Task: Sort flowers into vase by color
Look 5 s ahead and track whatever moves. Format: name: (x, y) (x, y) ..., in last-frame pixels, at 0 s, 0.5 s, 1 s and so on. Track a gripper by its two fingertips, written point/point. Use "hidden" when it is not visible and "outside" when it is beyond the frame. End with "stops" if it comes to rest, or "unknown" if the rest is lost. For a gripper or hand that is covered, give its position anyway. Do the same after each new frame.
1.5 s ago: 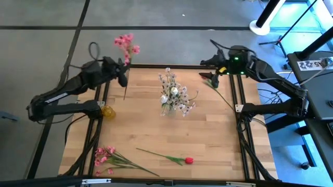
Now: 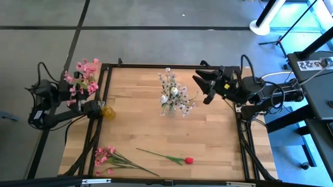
pink flower bunch: (85, 84) (89, 85) (92, 86) (90, 89) (82, 94) (93, 95) (95, 91) (97, 92) (95, 91) (93, 94) (93, 95)
robot's left gripper: (97, 89)/(97, 89) (103, 87)/(103, 88) (105, 90)/(105, 91) (96, 96)/(96, 97) (94, 103)/(94, 105) (99, 105)/(99, 105) (103, 102)/(103, 102) (105, 103)/(105, 106) (97, 103)/(97, 107) (89, 110)/(88, 113) (86, 105)/(84, 108)

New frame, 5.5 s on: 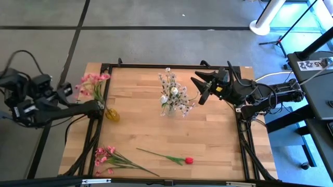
pink flower bunch: (119, 162) (119, 162) (119, 162) (119, 162) (119, 162) (119, 162) (119, 162) (119, 162) (119, 162) (127, 153) (128, 151)
robot's left gripper: (70, 106)/(62, 110) (72, 110)/(64, 115) (75, 112)/(70, 116) (80, 116)/(77, 117) (103, 135)/(103, 135) (114, 149)/(114, 150) (109, 166)/(114, 167) (115, 166)/(121, 166) (118, 168)/(124, 168) (129, 157)/(135, 156) (132, 151)/(137, 149)
robot's right gripper: (191, 78)/(195, 73) (192, 76)/(196, 71) (194, 74)/(198, 69) (194, 73)/(199, 69) (194, 73)/(199, 69) (196, 82)/(200, 77) (197, 92)/(202, 82) (197, 93)/(203, 81) (197, 95)/(203, 83) stops

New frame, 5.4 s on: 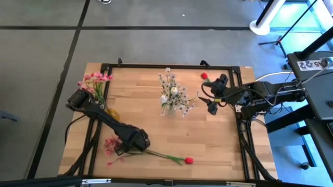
pink flower bunch: (128, 150) (128, 152) (127, 155) (127, 156) (126, 154) (126, 153) (129, 145) (135, 121) (134, 95) (122, 87) (113, 91)
robot's left gripper: (129, 148)/(134, 145) (126, 154)/(132, 151) (125, 153)/(131, 151) (126, 153)/(131, 151) (128, 151)/(134, 151) (127, 153)/(133, 152) (131, 148)/(131, 148) (140, 129)/(140, 129) (134, 102)/(134, 102) (117, 95)/(117, 95) (112, 99)/(112, 99)
robot's right gripper: (199, 98)/(204, 86) (201, 101)/(205, 88) (201, 103)/(205, 90) (203, 106)/(205, 94) (203, 107)/(206, 95) (203, 107)/(205, 95) (203, 107)/(205, 95) (203, 107)/(204, 94) (199, 107)/(200, 93) (198, 102)/(201, 90) (193, 104)/(198, 94)

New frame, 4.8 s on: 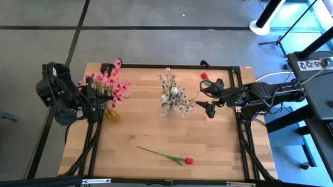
pink flower bunch: (96, 87) (96, 87) (96, 87) (96, 87) (97, 88) (99, 89) (101, 90) (102, 92) (103, 93) stops
pink flower bunch: (113, 88) (112, 94) (113, 94) (113, 91) (115, 92) (116, 94) (113, 99) (106, 113) (101, 121) (103, 115) (101, 118)
amber glass vase: (112, 115) (112, 115) (112, 115) (112, 115) (111, 116) (108, 117) (106, 118) stops
robot's left gripper: (113, 99)/(113, 99) (112, 103)/(112, 103) (110, 103)/(110, 103) (110, 100)/(110, 100) (113, 100)/(113, 100) (112, 102)/(112, 102) (109, 107)/(109, 107) (104, 113)/(104, 115) (95, 119)/(94, 123) (101, 111)/(100, 114) (98, 111)/(96, 116)
robot's right gripper: (196, 102)/(200, 91) (189, 107)/(194, 97) (189, 107)/(194, 97) (189, 107)/(194, 97) (188, 107)/(193, 97) (188, 108)/(193, 98) (188, 109)/(192, 99) (188, 107)/(193, 97) (185, 108)/(191, 98) (182, 112)/(187, 101) (182, 114)/(187, 104)

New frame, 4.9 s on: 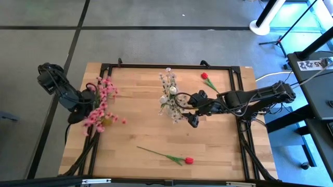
pink flower bunch: (101, 118) (101, 116) (98, 117) (96, 116) (96, 115) (96, 115) (96, 115) (96, 115) (97, 112) (99, 108) (102, 102)
robot's left gripper: (96, 113)/(95, 118) (98, 111)/(95, 117) (90, 115)/(87, 120) (84, 108)/(81, 111) (79, 133)/(76, 135) (85, 161)/(85, 162) (87, 149)/(88, 150) (96, 132)/(97, 134) (97, 124)/(100, 128) (100, 122)/(103, 126) (104, 122)/(108, 126)
robot's right gripper: (182, 114)/(187, 104) (182, 115)/(186, 105) (182, 116)/(186, 105) (182, 114)/(186, 104) (182, 114)/(187, 104) (188, 114)/(193, 104) (199, 117)/(204, 107) (202, 122)/(206, 112) stops

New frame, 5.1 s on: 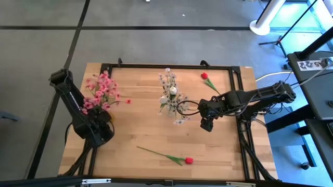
pink flower bunch: (102, 88) (98, 88) (95, 89) (93, 90) stops
pink flower bunch: (102, 101) (105, 96) (107, 90) (107, 86) (107, 83) stops
amber glass vase: (108, 116) (109, 114) (109, 111) (112, 108) (114, 106) stops
red tulip: (171, 157) (171, 157) (171, 157) (171, 157) (171, 157) (171, 157) (171, 157) (171, 157) (171, 157) (171, 158) (162, 148)
robot's left gripper: (105, 121)/(108, 125) (110, 116)/(112, 121) (107, 122)/(108, 127) (108, 119)/(109, 124) (111, 115)/(113, 121) (114, 118)/(116, 123) (122, 136)/(121, 143) (146, 150)/(144, 156) (166, 152)/(165, 158) (172, 157)/(171, 161) (170, 156)/(170, 156)
robot's right gripper: (202, 123)/(206, 112) (202, 123)/(206, 113) (201, 122)/(206, 112) (201, 122)/(206, 112) (201, 122)/(206, 112) (202, 122)/(206, 112) (199, 123)/(203, 113) (205, 132)/(208, 122) (216, 138)/(219, 127) (212, 136)/(215, 124) (214, 135)/(217, 124)

